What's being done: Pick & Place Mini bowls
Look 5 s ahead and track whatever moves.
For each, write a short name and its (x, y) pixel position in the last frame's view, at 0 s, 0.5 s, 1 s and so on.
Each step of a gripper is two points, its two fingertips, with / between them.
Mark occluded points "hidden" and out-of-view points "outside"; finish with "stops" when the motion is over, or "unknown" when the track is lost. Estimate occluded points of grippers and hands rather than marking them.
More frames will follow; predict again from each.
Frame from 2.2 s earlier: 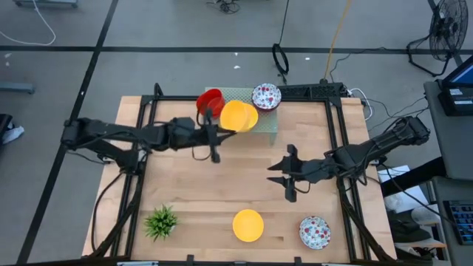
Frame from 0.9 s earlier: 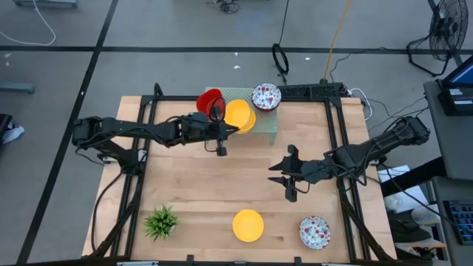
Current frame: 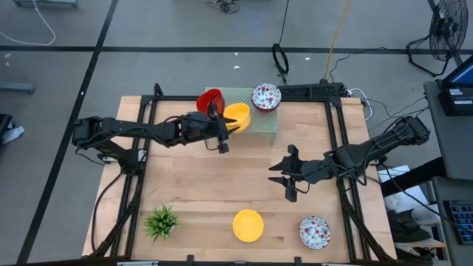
floral patterned bowl: (315, 232) (315, 232) (315, 232) (315, 232) (315, 232) (315, 232) (316, 227) (316, 217) (296, 194) (286, 163) (281, 129)
robot's left gripper: (238, 120)/(239, 126) (244, 137)/(245, 147) (242, 174)/(239, 184) (237, 193)/(232, 204) (235, 198)/(230, 209) (233, 203)/(228, 214) stops
robot's right gripper: (268, 178)/(269, 171) (275, 203)/(275, 196) (277, 233)/(278, 227) (278, 248)/(280, 242) (302, 246)/(307, 240) (302, 248)/(307, 242) (306, 237)/(311, 232) (312, 227)/(312, 226) (290, 203)/(291, 202) (270, 188)/(270, 187) (261, 144)/(261, 143)

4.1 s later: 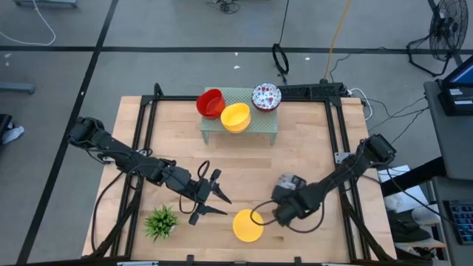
floral patterned bowl: (291, 189) (285, 156) (279, 123) (273, 89) (272, 89) (269, 91) (266, 95) stops
robot's left gripper: (232, 204)/(227, 214) (232, 204)/(227, 214) (232, 204)/(227, 214) (234, 198)/(230, 208) (236, 190)/(233, 200) (238, 183)/(236, 194) (238, 183)/(236, 194) (238, 184)/(236, 194) (233, 210)/(228, 220) (234, 221)/(228, 229) (236, 227)/(230, 234)
robot's right gripper: (285, 199)/(285, 199) (269, 179)/(269, 179) (259, 133)/(259, 133) (262, 101)/(263, 100) (260, 99)/(261, 98) (259, 99)/(261, 97) (256, 97)/(260, 92) (258, 96)/(264, 89) (254, 135)/(256, 126) (257, 171)/(256, 161) (262, 186)/(260, 176)

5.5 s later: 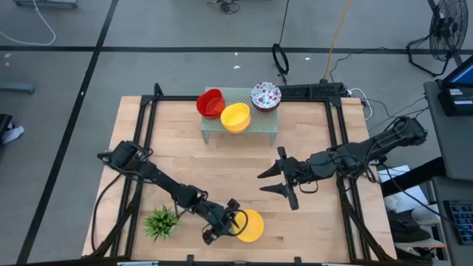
yellow bowl: (248, 225) (246, 225) (244, 209) (226, 149) (224, 114) (232, 112) (234, 114) (234, 115) stops
robot's left gripper: (238, 229)/(233, 236) (239, 231)/(233, 237) (239, 228)/(239, 228) (228, 167)/(228, 168) (231, 122)/(231, 122) (239, 125)/(239, 126) (238, 123)/(238, 125) (237, 123)/(238, 125) (238, 123)/(239, 127) (232, 110)/(235, 122) (184, 109)/(186, 121)
robot's right gripper: (260, 187)/(258, 177) (258, 188)/(257, 178) (258, 188)/(257, 178) (259, 189)/(257, 178) (260, 189)/(257, 179) (261, 189)/(259, 179) (261, 189)/(259, 179) (261, 189)/(259, 179) (261, 189)/(259, 179) (265, 185)/(263, 175) (284, 160)/(283, 150)

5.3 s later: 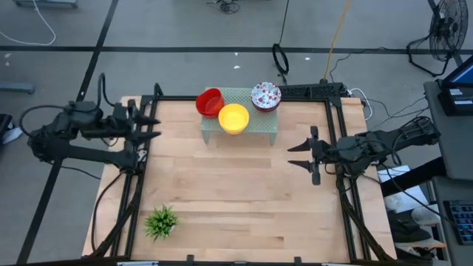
robot's left gripper: (164, 121)/(164, 131) (157, 122)/(156, 132) (164, 126)/(164, 135) (188, 145)/(187, 154) (191, 158)/(188, 167) (192, 151)/(191, 160) (192, 150)/(192, 158) (190, 144)/(192, 153) stops

